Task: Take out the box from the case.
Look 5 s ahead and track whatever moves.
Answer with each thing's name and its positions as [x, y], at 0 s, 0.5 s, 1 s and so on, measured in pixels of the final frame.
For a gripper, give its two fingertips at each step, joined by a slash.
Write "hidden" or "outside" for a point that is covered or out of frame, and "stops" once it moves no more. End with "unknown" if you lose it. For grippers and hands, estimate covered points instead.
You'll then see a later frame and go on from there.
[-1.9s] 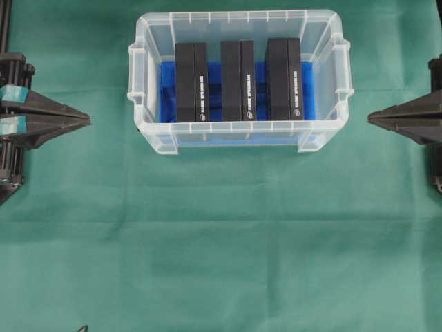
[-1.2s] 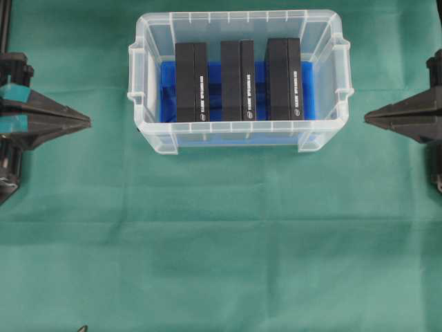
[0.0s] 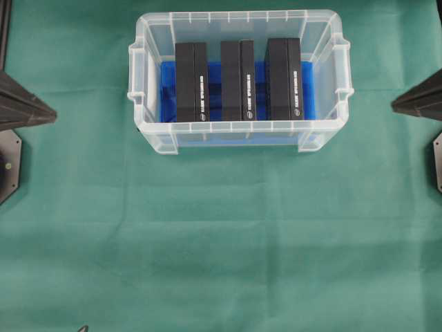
left gripper: [56, 113]/[56, 120] [33, 131]/[32, 136] [32, 133]/[31, 138] outside outside outside outside outside [40, 73]/[0, 73] stops
right gripper: [392, 104]/[392, 111] [429, 119]/[430, 124] [425, 121]/[426, 126] outside outside outside outside outside [409, 73]/[441, 69] [393, 70]/[438, 66] [365, 64]/[430, 60]

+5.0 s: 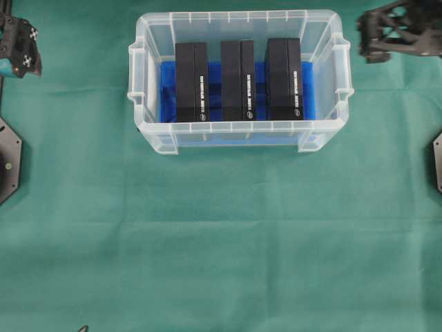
left gripper: [39, 74]/[0, 74] [37, 76]/[0, 75] [34, 77]/[0, 77] [31, 79]/[0, 78] stops
right gripper: [365, 64]/[430, 60] [295, 71]/[357, 65] [239, 76]/[299, 69] [217, 77]/[275, 72] [216, 77]/[274, 72] [216, 77]/[274, 72] [216, 79]/[273, 74] [216, 82]/[271, 76] [216, 85]/[269, 80] [216, 89]/[266, 84] [215, 93]/[264, 88]

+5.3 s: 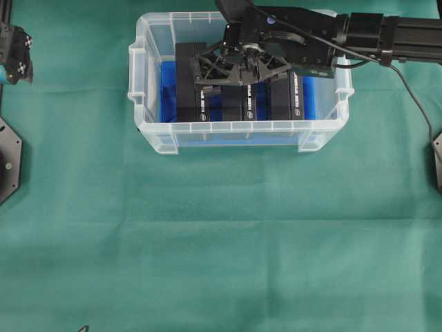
black camera box: [238, 83] [243, 84] [242, 84] [240, 81] [241, 73] [250, 60] [252, 48] [253, 44] [253, 44] [253, 44] [251, 54]
right gripper: [215, 94]/[263, 89] [224, 94]/[261, 91] [225, 93]/[260, 91] [223, 90]/[258, 87] [222, 77]/[260, 74] [228, 60]/[270, 57] [230, 47]/[275, 45] [230, 43]/[276, 41] [230, 43]/[276, 41] [230, 43]/[276, 41] [227, 52]/[273, 50]

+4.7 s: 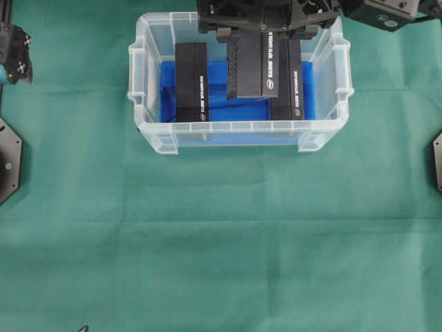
black camera box: [253, 44] [249, 61] [252, 133] [257, 203] [258, 212] [251, 222] [253, 229] [249, 226] [250, 227] [249, 227] [246, 225]
right gripper: [230, 43]/[276, 41] [226, 58]/[271, 57] [228, 133]/[275, 130] [231, 210]/[282, 206] [232, 223]/[284, 218] [227, 230]/[274, 226] [231, 236]/[274, 232] [229, 232]/[269, 228] [227, 234]/[272, 229] [225, 228]/[276, 223] [223, 216]/[280, 212]

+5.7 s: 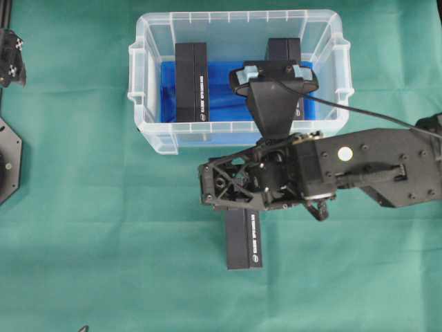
left gripper: [24, 84]/[0, 83] [24, 84]/[0, 83] [24, 84]/[0, 83] [24, 84]/[0, 83] [24, 84]/[0, 83] [24, 84]/[0, 83] [25, 84]/[0, 82] [34, 82]/[0, 79] [54, 77]/[10, 73] [128, 66]/[62, 59] [190, 70]/[123, 61]
right gripper: [220, 200]/[285, 195] [254, 202]/[319, 196] [310, 197]/[368, 191] [382, 188]/[429, 182] [391, 132]/[441, 126] [390, 80]/[441, 76] [394, 71]/[441, 67] stops

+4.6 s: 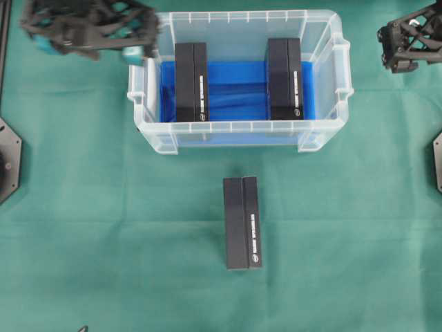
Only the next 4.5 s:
left gripper: [142, 64]/[71, 56] [195, 70]/[128, 61] [215, 71]/[150, 64] [214, 73]/[150, 66] [214, 75]/[151, 68] [214, 81]/[153, 75] [212, 87]/[156, 82] [211, 92]/[158, 88] [212, 95]/[160, 91] [211, 97]/[162, 93]

